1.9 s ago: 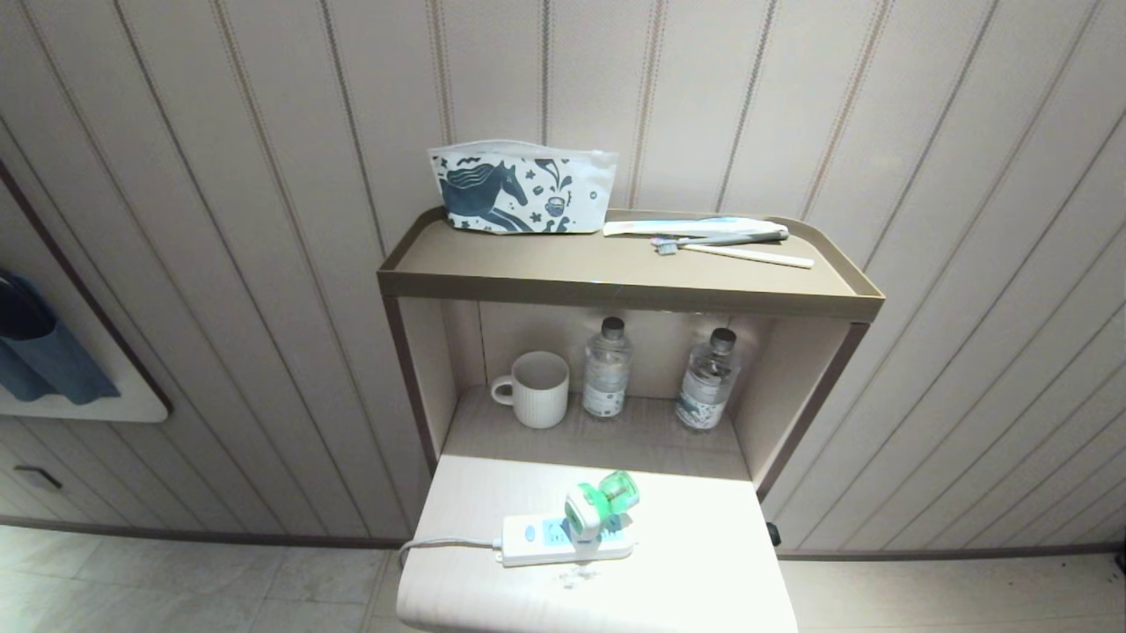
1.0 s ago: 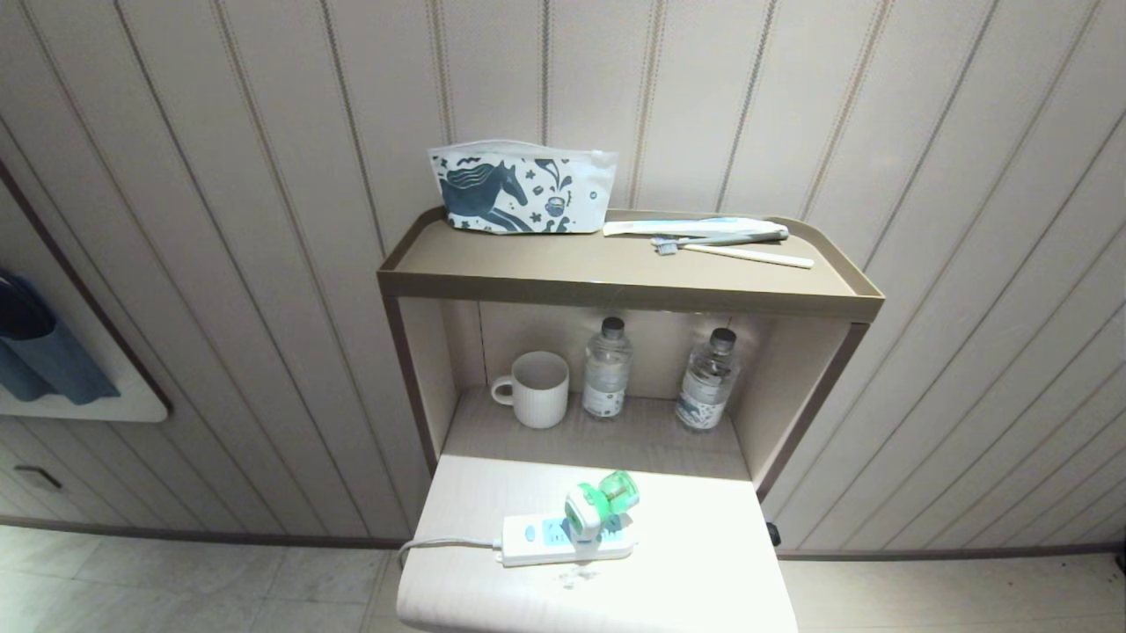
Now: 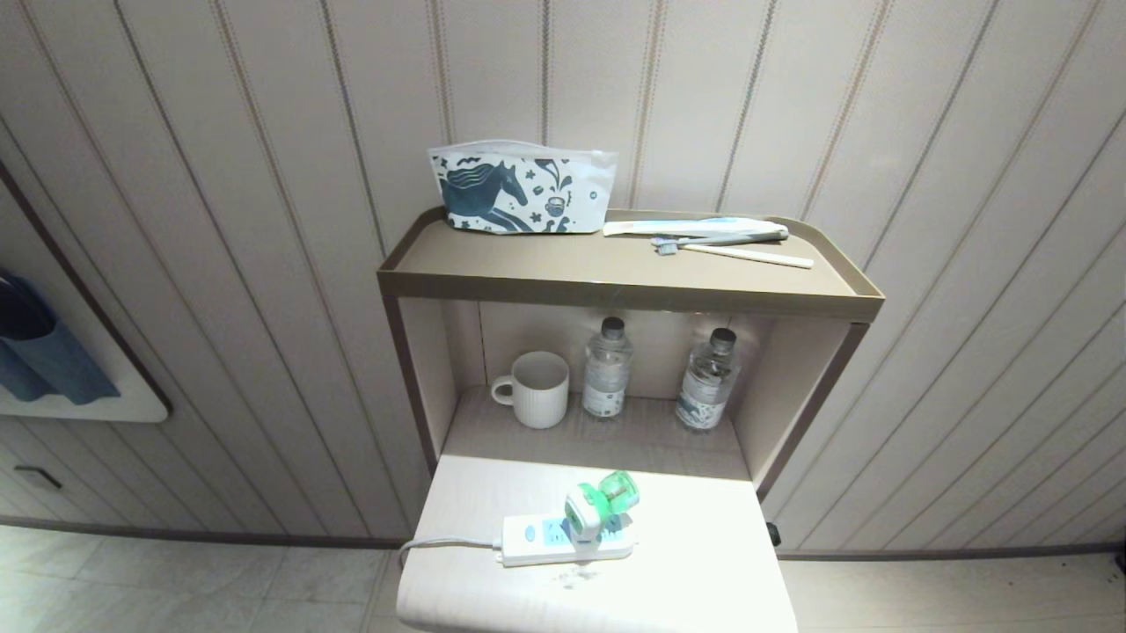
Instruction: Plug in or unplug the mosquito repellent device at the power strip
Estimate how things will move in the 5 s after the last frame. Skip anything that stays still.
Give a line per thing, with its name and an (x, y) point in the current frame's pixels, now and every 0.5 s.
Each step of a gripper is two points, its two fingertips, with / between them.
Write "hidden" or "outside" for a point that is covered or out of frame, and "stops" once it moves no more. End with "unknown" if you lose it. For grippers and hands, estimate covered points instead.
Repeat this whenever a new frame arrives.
robot's right gripper: outside outside outside outside outside outside outside outside outside (894, 450)/(895, 446) (794, 495)/(793, 490)

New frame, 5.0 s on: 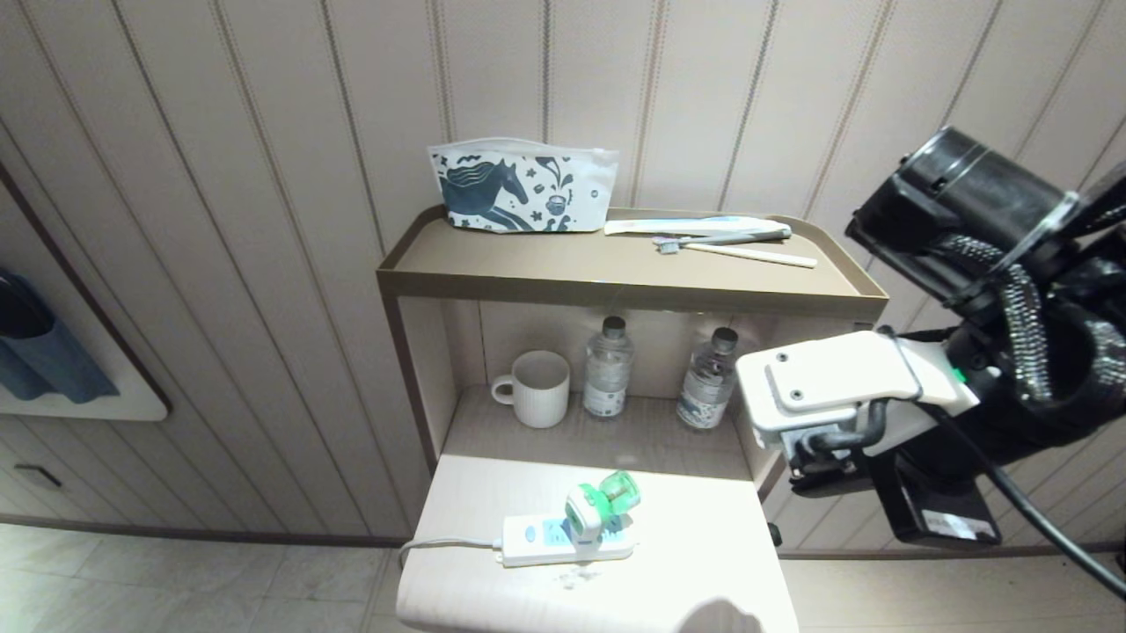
green and white mosquito repellent device: (600, 505) (600, 505) (600, 505) (600, 505) (600, 505) (600, 505) (600, 506) (597, 504) (601, 499) (612, 495) (622, 492)
white power strip: (568, 538) (568, 538) (568, 538) (568, 538) (568, 538) (568, 538) (567, 538) (564, 535) (568, 531) (577, 527) (586, 524)
robot's left gripper: outside outside outside outside outside outside outside outside outside (174, 450)/(176, 450) (456, 500)/(458, 501)
robot's right gripper: (794, 495)/(793, 490) (715, 499)/(713, 495) (679, 536)/(652, 486) (635, 551)/(591, 479) (607, 548)/(564, 473) (607, 554)/(564, 478) (600, 555)/(559, 479) (589, 538)/(567, 495) (596, 533)/(575, 492) (605, 529)/(585, 487) (616, 528)/(597, 486)

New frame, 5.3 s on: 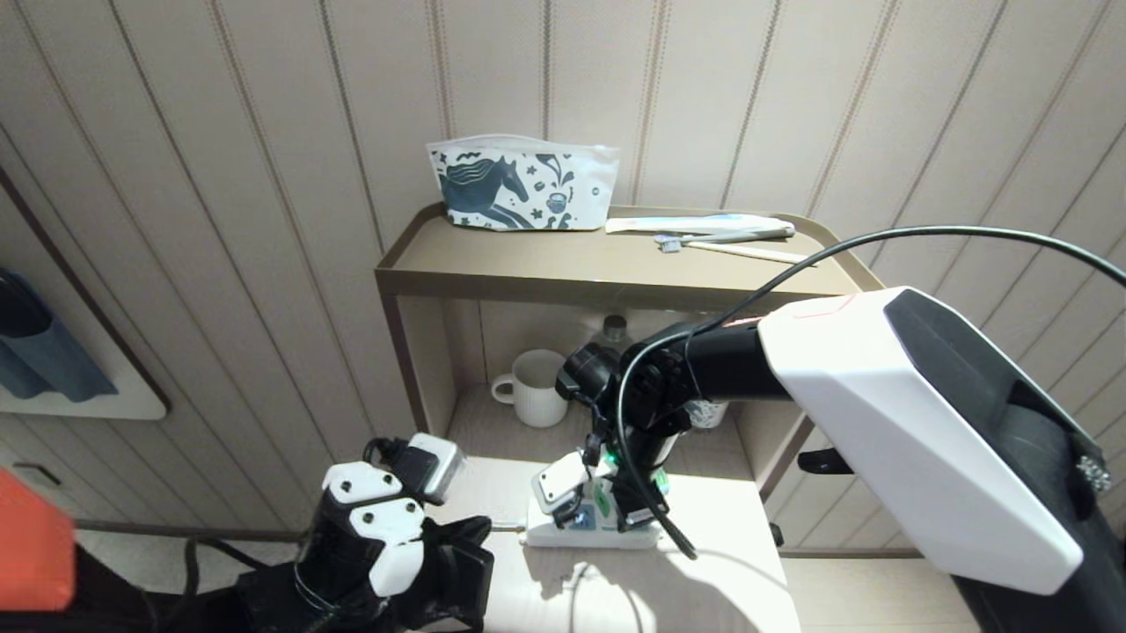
green and white mosquito repellent device: (626, 491) (632, 492) (637, 492) (641, 491) (644, 489) (649, 485) (653, 482) stops
white power strip: (591, 522) (597, 524) (601, 523) (606, 523) (609, 521) (614, 517) stops
robot's left gripper: (490, 533)/(492, 534) (515, 528)/(517, 529) (546, 541)/(547, 542) (559, 536)/(561, 536) (561, 525)/(563, 526) (562, 517)/(564, 518) (575, 507)/(577, 507) stops
robot's right gripper: (620, 526)/(601, 484) (624, 528)/(605, 486) (632, 531)/(613, 489) (635, 529)/(617, 487) (639, 528)/(622, 487) (643, 521)/(626, 480) stops

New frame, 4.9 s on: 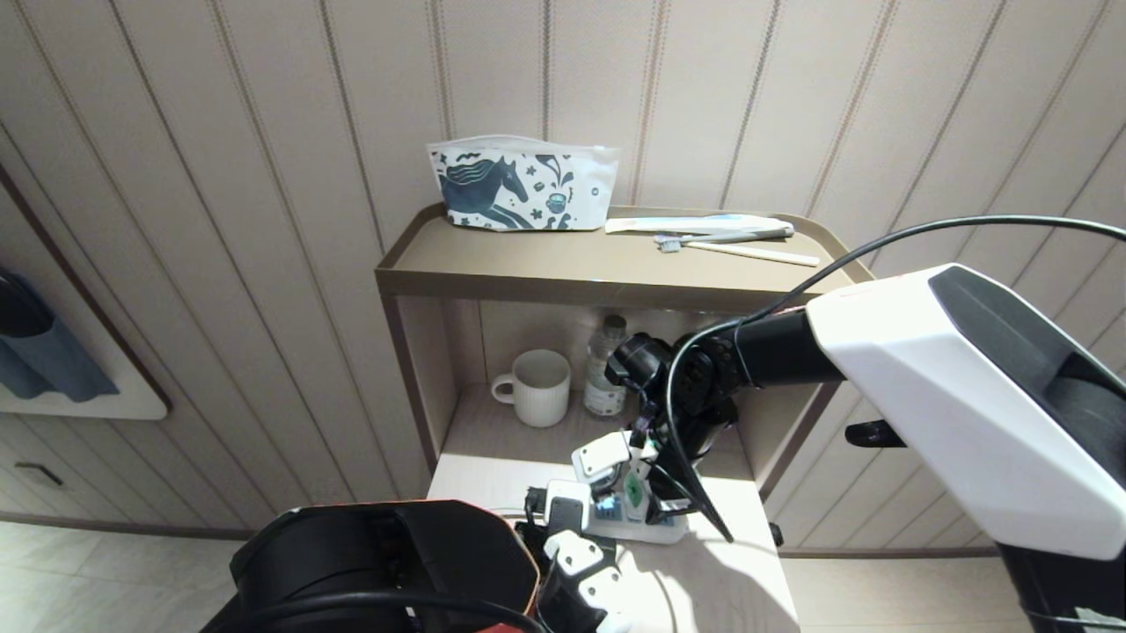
robot's left gripper: (576, 509)/(578, 509) (584, 510)/(585, 510) (570, 496)/(572, 497) (551, 476)/(552, 476) (549, 491)/(551, 491) (551, 490)/(553, 491) (548, 476)/(550, 476) (550, 472)/(552, 472) (540, 508)/(541, 509) (585, 581)/(587, 583) (619, 582)/(621, 583)

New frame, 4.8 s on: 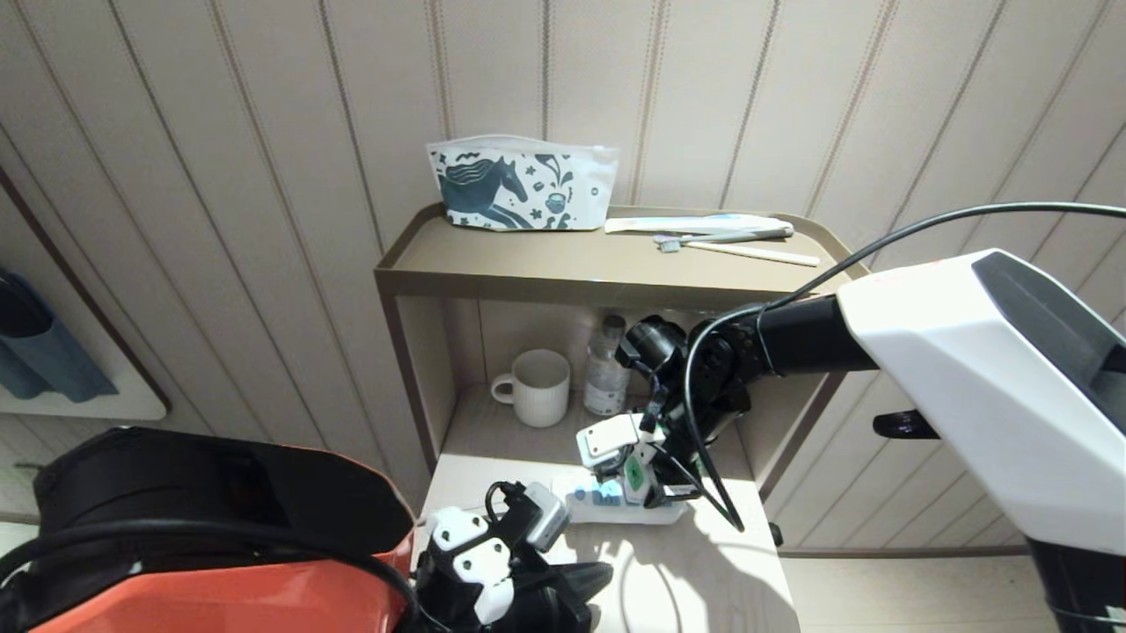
green and white mosquito repellent device: (658, 464) (660, 462) (662, 461) (666, 465) (672, 475) (664, 476) (650, 483) (646, 485) (644, 483) (640, 477) (653, 477)
robot's left gripper: (614, 580)/(616, 582) (608, 554)/(610, 555) (596, 514)/(598, 515) (589, 502)/(591, 503) (583, 501)/(585, 502) (580, 502)/(582, 502) (574, 503)/(576, 504) (575, 511)/(576, 512) (572, 524)/(573, 525) stops
robot's right gripper: (646, 503)/(633, 462) (647, 499)/(634, 458) (647, 500)/(635, 457) (650, 504)/(637, 461) (654, 512)/(640, 467) (635, 504)/(624, 460) (623, 516)/(613, 473) (622, 523)/(612, 480) (624, 521)/(614, 478) (613, 513)/(604, 470) (614, 503)/(605, 459)

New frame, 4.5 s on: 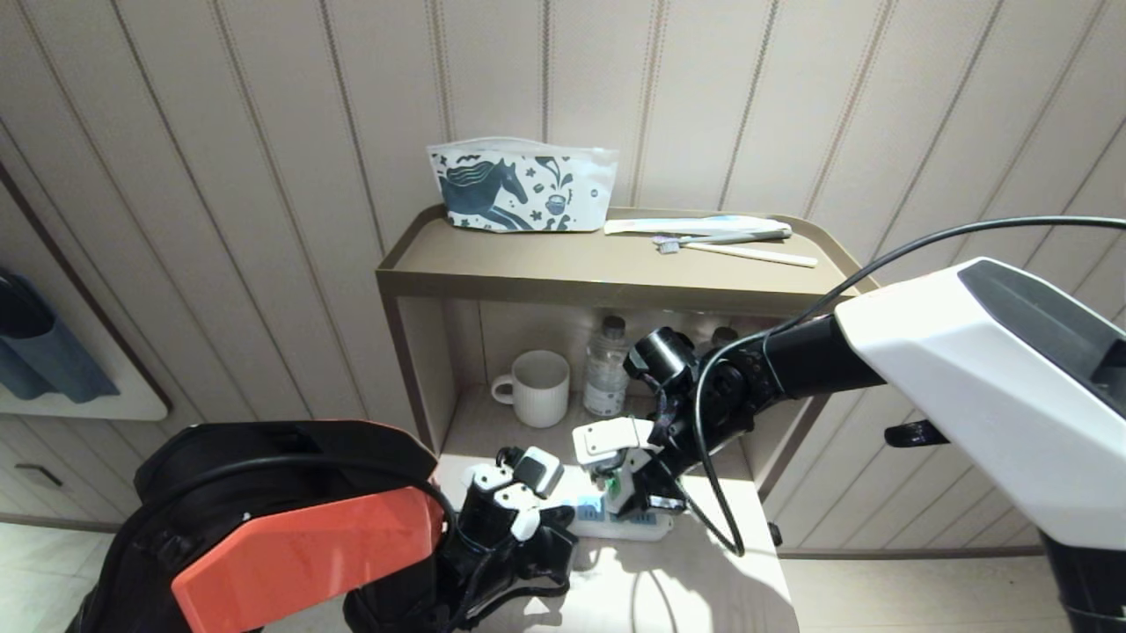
green and white mosquito repellent device: (639, 477) (652, 477) (665, 478) (687, 483) (727, 499) (777, 498) (850, 463) (925, 437) (1027, 479) hidden hidden
robot's left gripper: (571, 529)/(572, 530) (573, 523)/(574, 524) (567, 499)/(568, 499) (536, 461)/(538, 462) (482, 540)/(483, 541) (370, 483)/(372, 484) (219, 414)/(221, 414) outside outside outside outside
robot's right gripper: (615, 514)/(606, 471) (613, 503)/(604, 460) (631, 495)/(622, 450) (665, 487)/(656, 439) (708, 525)/(694, 469) (749, 536)/(735, 475) (805, 487)/(806, 423) (849, 421)/(881, 386) (944, 435)/(1014, 433) outside outside

